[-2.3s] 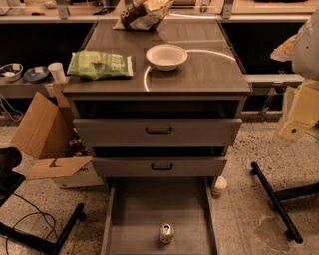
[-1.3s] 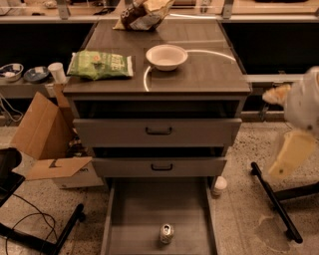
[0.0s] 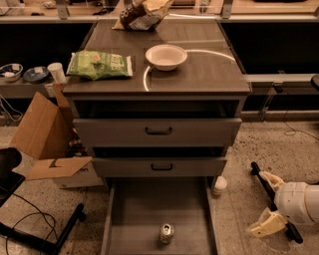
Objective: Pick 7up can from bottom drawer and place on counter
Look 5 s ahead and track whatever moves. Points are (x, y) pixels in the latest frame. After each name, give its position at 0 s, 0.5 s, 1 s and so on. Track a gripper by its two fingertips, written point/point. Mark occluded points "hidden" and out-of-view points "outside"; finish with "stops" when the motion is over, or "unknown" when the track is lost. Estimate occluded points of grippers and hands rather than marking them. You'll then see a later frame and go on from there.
silver 7up can: (167, 233) (167, 233) (167, 233) (167, 233) (167, 233) (167, 233) (167, 233) (167, 233) (167, 233) (168, 231) (171, 226)
gripper: (249, 231)/(260, 173) (239, 232)/(253, 175) (211, 233)/(231, 182) (187, 230)/(202, 185) (174, 233)/(188, 192) (173, 234)/(186, 194) (171, 239)/(181, 197) (176, 241)/(183, 200) (172, 245)/(179, 204) (168, 245)/(174, 208) (168, 237)/(173, 208)

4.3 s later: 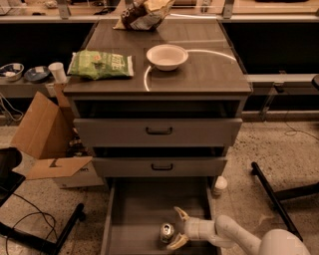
silver 7up can: (167, 233) (170, 228) (173, 223) (175, 215) (177, 203) (180, 175) (184, 146) (190, 116) (194, 92) (200, 81) (206, 71)
gripper: (168, 248)/(175, 208) (168, 239)/(173, 208) (168, 231)/(172, 208) (168, 222)/(172, 203) (169, 210)/(174, 190) (171, 178)/(179, 160) (173, 147)/(183, 130) (178, 115)/(190, 100) (181, 91)/(195, 76) (187, 79)/(202, 66) (194, 67)/(208, 55)

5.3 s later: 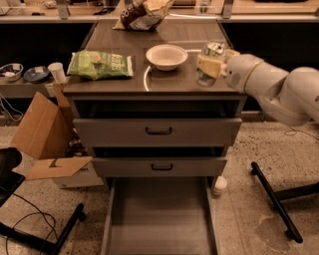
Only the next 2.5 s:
silver 7up can: (210, 64) (207, 54) (196, 60) stops
gripper: (198, 60)/(212, 48) (196, 51)/(209, 40) (185, 58)/(197, 48) (186, 58)/(198, 48) (183, 59)/(197, 48) (181, 61)/(197, 48)

